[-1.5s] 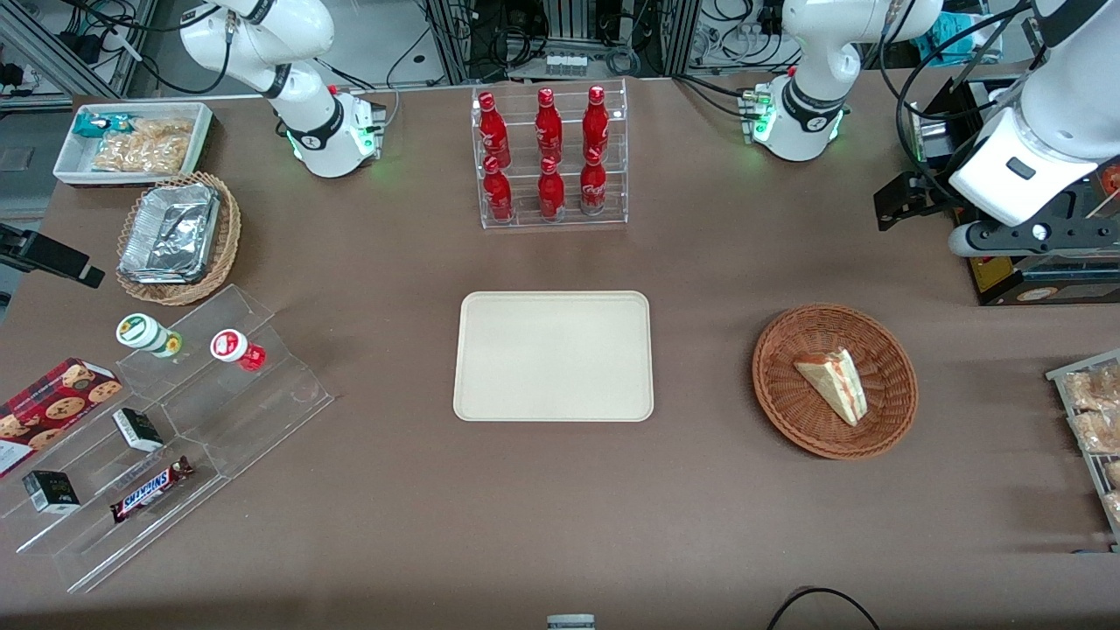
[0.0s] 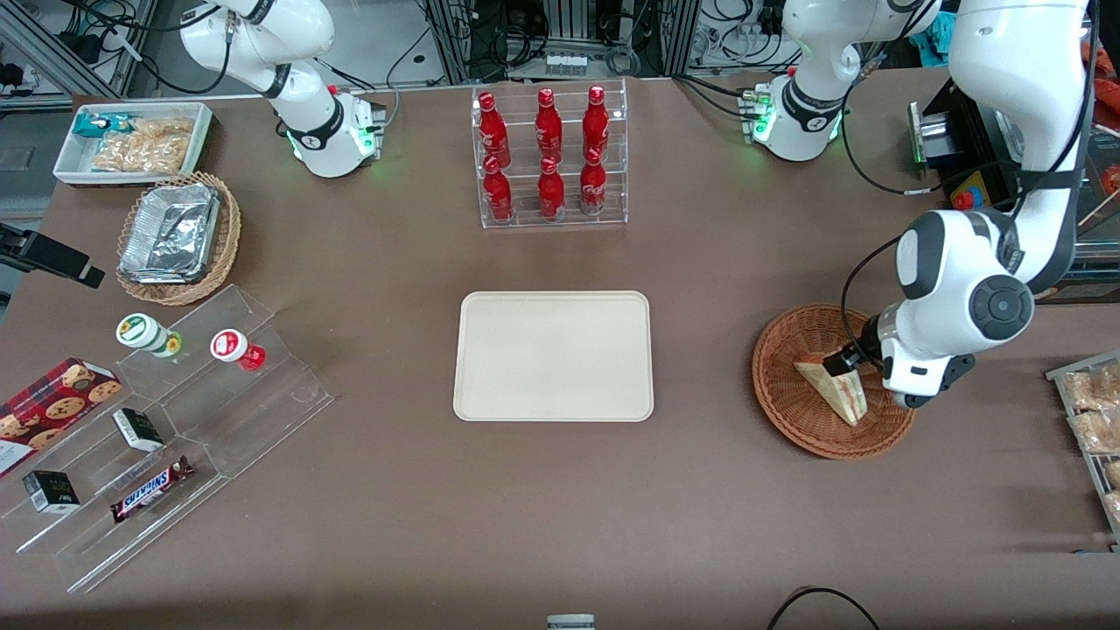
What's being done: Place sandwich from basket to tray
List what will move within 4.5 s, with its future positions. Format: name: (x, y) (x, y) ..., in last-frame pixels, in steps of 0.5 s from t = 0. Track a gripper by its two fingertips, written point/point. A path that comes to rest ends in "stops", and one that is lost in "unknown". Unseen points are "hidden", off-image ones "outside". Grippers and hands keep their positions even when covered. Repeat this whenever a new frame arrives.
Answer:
wrapped triangular sandwich: (837, 383) (837, 383) (840, 386) (782, 376) (622, 365) (574, 365) (559, 365) stops
robot gripper: (880, 378)/(924, 366) (846, 392)/(879, 372) (842, 395)/(864, 379) (786, 386)/(807, 375) (614, 371)/(635, 370) (564, 373)/(585, 373) (548, 371)/(570, 371) (599, 367)/(629, 367) (758, 357)/(804, 355) (916, 347)/(979, 343)

